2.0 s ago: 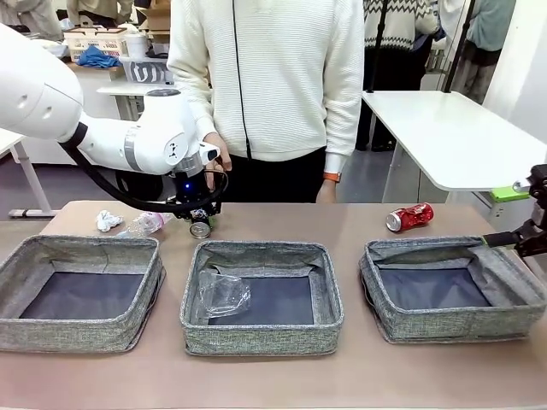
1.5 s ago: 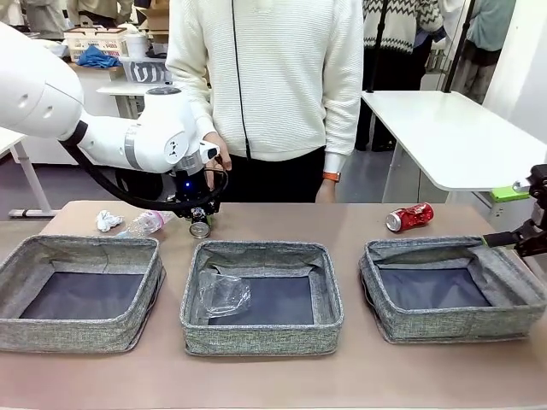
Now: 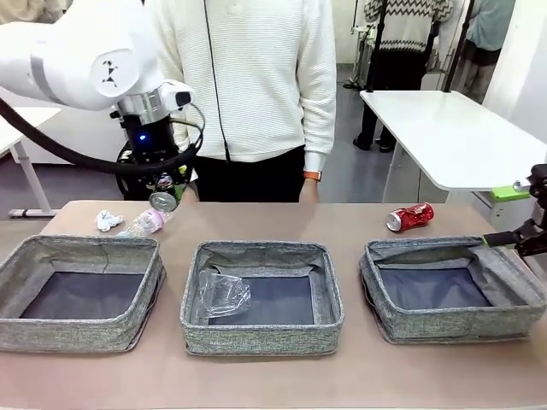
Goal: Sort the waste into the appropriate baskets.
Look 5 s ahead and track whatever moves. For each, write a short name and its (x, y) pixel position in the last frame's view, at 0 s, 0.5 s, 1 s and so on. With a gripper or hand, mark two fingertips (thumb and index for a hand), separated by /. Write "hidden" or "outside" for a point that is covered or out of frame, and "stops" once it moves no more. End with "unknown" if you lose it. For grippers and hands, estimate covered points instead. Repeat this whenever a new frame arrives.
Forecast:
black crushed soda can: (165, 192) (213, 163) (238, 87) (260, 58) (264, 59) (264, 59) (264, 59) (264, 59) (264, 59) (267, 62) (292, 117)
hand on the left: (198, 208)/(190, 220) (199, 207)/(192, 220) (209, 207)/(203, 220) (225, 206)/(218, 219) stops
hand on the right: (299, 207)/(305, 219) (301, 207)/(307, 219) (309, 208)/(315, 220) (319, 209)/(324, 221) (322, 210)/(327, 222) (322, 211)/(327, 223) (330, 200)/(338, 211) (348, 179)/(365, 191) (360, 188)/(389, 207) (367, 193)/(403, 216) (367, 193)/(403, 216)
robot's left gripper: (177, 197)/(160, 197) (231, 176)/(209, 176) (257, 97)/(231, 96) (281, 68)/(255, 69) (281, 69)/(256, 69) (281, 69)/(256, 69) (281, 69)/(256, 69) (281, 69)/(256, 69) (281, 69)/(256, 69) (281, 69)/(256, 69) (308, 106)/(282, 107)
robot's right gripper: (487, 242)/(493, 196) (487, 241)/(493, 196) (487, 242)/(493, 196) (487, 242)/(493, 196) (487, 242)/(493, 196) (487, 242)/(493, 196) (487, 242)/(493, 196) (487, 242)/(493, 196) (487, 242)/(493, 196) (487, 242)/(493, 196) (532, 253)/(541, 206)

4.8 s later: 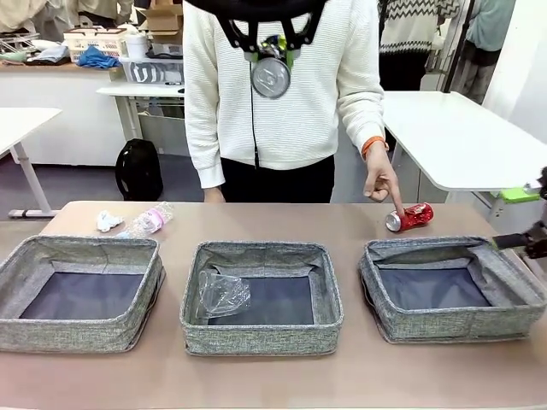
black crushed soda can: (272, 67) (322, 191) (402, 238) (432, 241) (436, 243) (427, 293) stops
hand on the left: (226, 206)/(219, 220) (225, 206)/(219, 220) (224, 207)/(218, 220) (224, 207)/(218, 220) (223, 206)/(217, 220) (223, 206)/(217, 220) (216, 207)/(210, 220) (199, 206)/(192, 220) (197, 206)/(191, 220) (200, 207)/(194, 220) (213, 205)/(207, 219)
hand on the right: (367, 193)/(403, 216) (367, 193)/(403, 216) (367, 194)/(403, 217) (367, 194)/(403, 217) (368, 193)/(403, 216) (368, 193)/(402, 215) (333, 173)/(335, 185) (306, 206)/(311, 218) (301, 208)/(307, 220) (304, 210)/(309, 222) (312, 211)/(317, 223)
robot's left gripper: (288, 76)/(262, 76) (342, 194)/(316, 196) (433, 246)/(408, 246) (456, 242)/(432, 241) (472, 234)/(416, 234) (472, 233)/(418, 233) (469, 226)/(409, 226) (306, 166)/(254, 178) (176, 151)/(149, 195) (80, 118)/(87, 178) (11, 127)/(25, 190)
robot's right gripper: (493, 243)/(500, 197) outside outside outside outside outside outside outside (445, 201)/(459, 139) (478, 181)/(499, 117) (468, 186)/(481, 123)

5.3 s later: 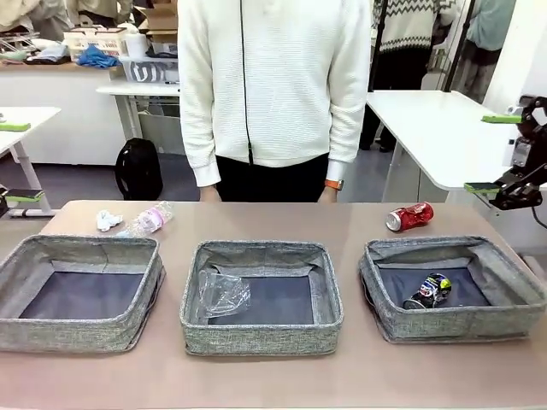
hand on the left: (220, 204)/(215, 219) (222, 204)/(215, 219) (209, 181)/(191, 196) (203, 172)/(179, 188) (201, 174)/(175, 190) (202, 175)/(176, 191) (204, 175)/(179, 191) stops
robot's left gripper: (27, 131)/(38, 193) (28, 131)/(39, 193) (28, 131)/(39, 193) (28, 131)/(39, 193) (28, 131)/(39, 193) (85, 144)/(70, 181) (111, 169)/(80, 163) (106, 184)/(79, 167) (123, 189)/(98, 170) (151, 215)/(133, 197) (159, 230)/(142, 215)

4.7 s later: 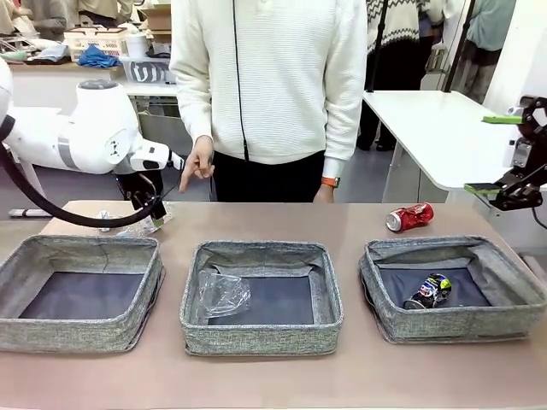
clear plastic bottle with blue cap: (147, 222) (148, 222) (148, 221) (149, 220) (139, 214) (106, 192) (109, 197) (165, 162) (234, 116) (303, 71) (297, 70)
hand on the left: (205, 175)/(181, 191) (206, 176)/(182, 193) (206, 178)/(183, 195) (207, 179)/(183, 196) (207, 179)/(189, 194) (207, 184)/(211, 192) (197, 204)/(192, 217) (194, 208)/(188, 222) (194, 208)/(187, 222) (193, 208)/(186, 222) (203, 209)/(197, 223)
hand on the right: (313, 209)/(319, 221) (312, 210)/(318, 222) (312, 211)/(318, 223) (312, 211)/(318, 223) (310, 211)/(316, 223) (305, 210)/(311, 222) (294, 208)/(300, 220) (291, 208)/(298, 220) (290, 209)/(297, 221) (290, 210)/(296, 222) (301, 210)/(307, 222)
robot's left gripper: (157, 225)/(140, 208) (157, 229)/(139, 215) (155, 228)/(150, 224) (155, 225)/(150, 221) (154, 222)/(148, 219) (107, 191)/(98, 192) (124, 197)/(113, 202) (132, 188)/(120, 191) (218, 135)/(201, 139) (308, 79)/(291, 85) (322, 73)/(304, 79)

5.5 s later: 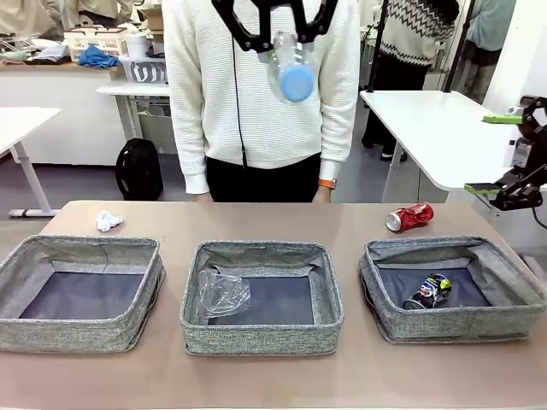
clear plastic bottle with blue cap: (291, 68) (292, 70) (293, 71) (294, 72) (294, 72) (294, 72) (294, 83) (293, 142) (290, 190) (285, 224) (281, 256)
hand on the left: (214, 210)/(208, 223) (218, 209)/(212, 223) (223, 209)/(216, 222) (231, 193)/(228, 205) (248, 179)/(243, 195) (260, 190)/(244, 217) stops
robot's left gripper: (305, 79)/(287, 82) (305, 83)/(286, 86) (305, 82)/(287, 85) (305, 82)/(287, 85) (305, 82)/(287, 85) (305, 82)/(287, 85) (305, 82)/(287, 85) (306, 97)/(288, 100) (295, 209)/(281, 211) (289, 240)/(277, 241) (309, 228)/(259, 233)

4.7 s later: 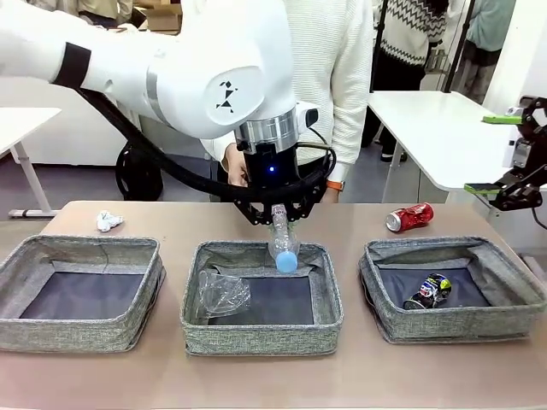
clear plastic bottle with blue cap: (283, 237) (280, 269) (278, 289) stops
hand on the left: (258, 188)/(244, 214) (258, 187)/(243, 212) (248, 186)/(237, 207) (226, 183)/(222, 194) (208, 206)/(201, 220) (214, 206)/(207, 220) (221, 205)/(213, 220) stops
hand on the right: (320, 211)/(325, 223) (319, 211)/(324, 223) (315, 211)/(321, 223) (307, 210)/(313, 222) (300, 208)/(306, 220) (306, 209)/(312, 221) (312, 210)/(318, 222) (315, 210)/(320, 222) (320, 203)/(325, 211) (331, 195)/(343, 201) (345, 187)/(367, 198)
robot's left gripper: (292, 235)/(278, 237) (300, 231)/(268, 235) (309, 223)/(259, 229) (328, 173)/(277, 191) (179, 84)/(165, 140) (42, 144)/(37, 201) (67, 134)/(56, 188) stops

